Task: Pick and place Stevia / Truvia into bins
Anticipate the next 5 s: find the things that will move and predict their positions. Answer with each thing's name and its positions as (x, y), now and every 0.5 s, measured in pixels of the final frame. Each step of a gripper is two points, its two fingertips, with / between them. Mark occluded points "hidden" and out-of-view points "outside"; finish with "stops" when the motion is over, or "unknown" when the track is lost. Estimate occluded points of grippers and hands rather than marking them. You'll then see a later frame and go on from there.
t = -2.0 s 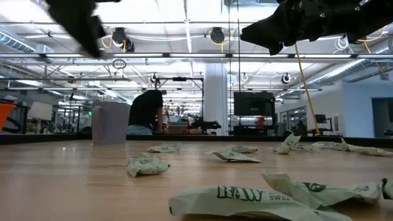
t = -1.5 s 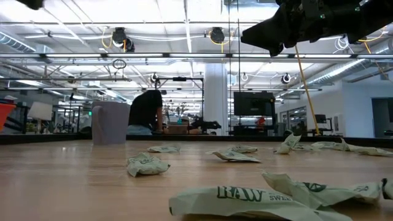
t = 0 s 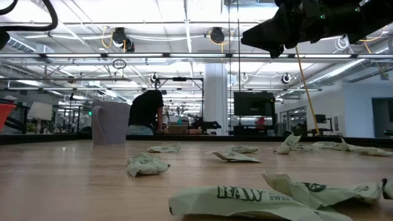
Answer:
pale green sweetener packet: (326, 145) (326, 145) (326, 145) (326, 145) (326, 145) (323, 145) (296, 133) (233, 95) (170, 56) (104, 24) (35, 26)
robot's left gripper: outside outside (26, 46)/(22, 31) (91, 29)/(89, 19) (92, 29)/(91, 19) (99, 33)/(98, 24) (105, 37)/(105, 30) (117, 50)/(121, 44) (144, 54)/(149, 48) (150, 50)/(155, 47) (139, 17)/(143, 11)
robot's right gripper: (242, 35)/(241, 39) (244, 43)/(243, 47) (263, 84)/(261, 86) (304, 123)/(302, 121) (322, 138)/(321, 136) (320, 151)/(320, 149) (293, 132)/(293, 132) (268, 80)/(268, 81) (213, 54)/(213, 55) (88, 8)/(88, 9) (15, 7)/(16, 7)

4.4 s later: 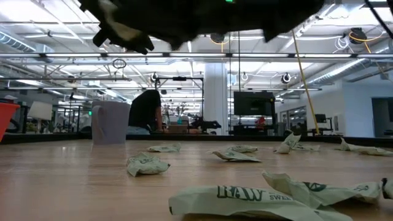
pale green sweetener packet: (120, 26) (43, 17) (5, 62) hidden hidden hidden hidden hidden hidden hidden hidden
pale green sweetener packet: (164, 149) (164, 149) (164, 149) (164, 149) (164, 149) (164, 149) (165, 148) (165, 148) (166, 147) (130, 118) (93, 90)
robot's left gripper: (148, 52)/(154, 48) (140, 24)/(145, 19) (141, 10)/(145, 4) (141, 9)/(145, 2) (129, 36)/(131, 31) (139, 70)/(142, 67) (163, 101)/(166, 98) (174, 144)/(178, 144) (171, 152)/(174, 153) (168, 142)/(168, 142) (63, 88)/(63, 88)
robot's right gripper: (113, 17)/(113, 18) outside outside outside (23, 39)/(36, 45) (171, 47)/(168, 55) (249, 50)/(240, 58) (263, 41)/(253, 49) (263, 42)/(253, 51) (263, 42)/(253, 51) (262, 40)/(252, 47)

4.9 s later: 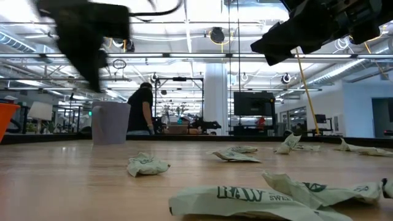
pale green sweetener packet: (287, 144) (287, 144) (287, 144) (287, 144) (287, 144) (287, 144) (287, 144) (285, 144) (287, 146) (282, 141) (263, 108)
robot's left gripper: (99, 93)/(99, 93) outside outside outside outside (31, 57)/(26, 46) (128, 32)/(132, 26) (135, 37)/(139, 31) (137, 39)/(142, 35) stops
robot's right gripper: (262, 40)/(252, 47) (261, 38)/(251, 45) (261, 38)/(251, 45) (261, 37)/(251, 45) (260, 51)/(251, 58) (281, 113)/(274, 114) (282, 117)/(278, 119) (288, 128)/(283, 130) (283, 139)/(279, 141) (281, 149)/(280, 149) (258, 117)/(258, 117)

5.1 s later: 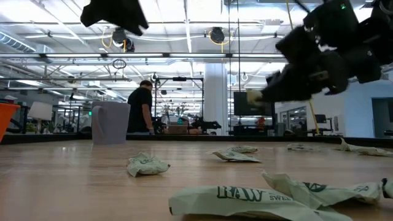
pale green sweetener packet: (258, 98) (249, 77) (244, 65) (240, 67) (236, 71) (229, 79) (116, 74) hidden hidden hidden hidden
robot's left gripper: (144, 35)/(149, 28) (193, 54)/(200, 47) (233, 65)/(240, 57) (234, 70)/(242, 62) (240, 70)/(240, 70) (236, 76)/(237, 75) (139, 75)/(139, 75) outside outside outside outside
robot's right gripper: (249, 101)/(249, 101) (237, 63)/(237, 63) (237, 64)/(237, 64) (237, 63)/(237, 63) (237, 63)/(237, 63) (238, 64)/(236, 62) (239, 67)/(236, 64) (239, 68)/(236, 66) (238, 65)/(236, 63) (238, 65)/(236, 63) (228, 77)/(225, 75)

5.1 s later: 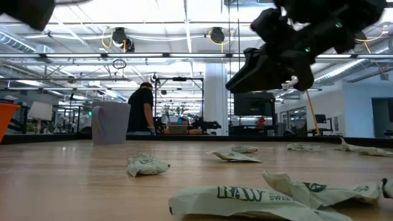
pale green sweetener packet: (349, 146) (349, 146) (349, 146) (349, 146) (349, 147) (309, 136) (264, 65) (241, 26) (225, 41) (212, 52) (206, 52)
robot's left gripper: outside (90, 33)/(93, 26) (99, 38)/(101, 32) (98, 38)/(101, 33) (98, 38)/(101, 33) (98, 38)/(101, 33) (110, 49)/(111, 46) (169, 48)/(173, 45) (182, 60)/(183, 57) (193, 47)/(193, 45) (195, 47)/(193, 45)
robot's right gripper: (229, 90)/(226, 87) (269, 107)/(268, 105) (313, 125)/(314, 122) (332, 141)/(332, 137) (342, 150)/(342, 148) (306, 140)/(306, 140) (238, 43)/(238, 43) (235, 18)/(235, 18) (214, 46)/(214, 46) (203, 45)/(203, 45) (202, 47)/(202, 47)

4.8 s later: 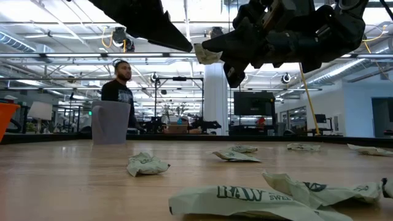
pale green sweetener packet: (207, 54) (205, 48) (204, 48) (178, 45) hidden hidden hidden hidden hidden hidden hidden
robot's left gripper: (192, 49)/(190, 47) (202, 47)/(199, 45) (205, 51)/(204, 50) (191, 49)/(191, 49) (44, 53)/(43, 52) outside outside outside (104, 58)/(104, 51) (150, 39)/(152, 32) (157, 46)/(160, 42)
robot's right gripper: (202, 47)/(202, 47) (201, 41)/(201, 41) (201, 39)/(200, 42) (204, 33)/(200, 42) (203, 48)/(199, 56) (199, 46)/(197, 53) (199, 39)/(197, 46) (198, 35)/(195, 43) (195, 74)/(192, 75) (248, 125)/(247, 122) (291, 148)/(291, 144)

